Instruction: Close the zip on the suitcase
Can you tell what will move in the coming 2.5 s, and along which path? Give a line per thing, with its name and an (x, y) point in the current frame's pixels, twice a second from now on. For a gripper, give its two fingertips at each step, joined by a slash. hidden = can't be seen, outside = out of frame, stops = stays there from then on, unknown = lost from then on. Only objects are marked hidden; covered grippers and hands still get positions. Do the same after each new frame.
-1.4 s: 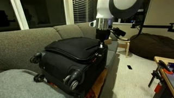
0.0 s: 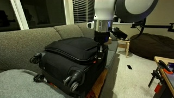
robot gripper: (100, 60)/(100, 58) (99, 65)/(99, 62) (99, 68)/(99, 65) (99, 72)/(99, 69) (99, 76)/(100, 72) (99, 79)/(100, 75)

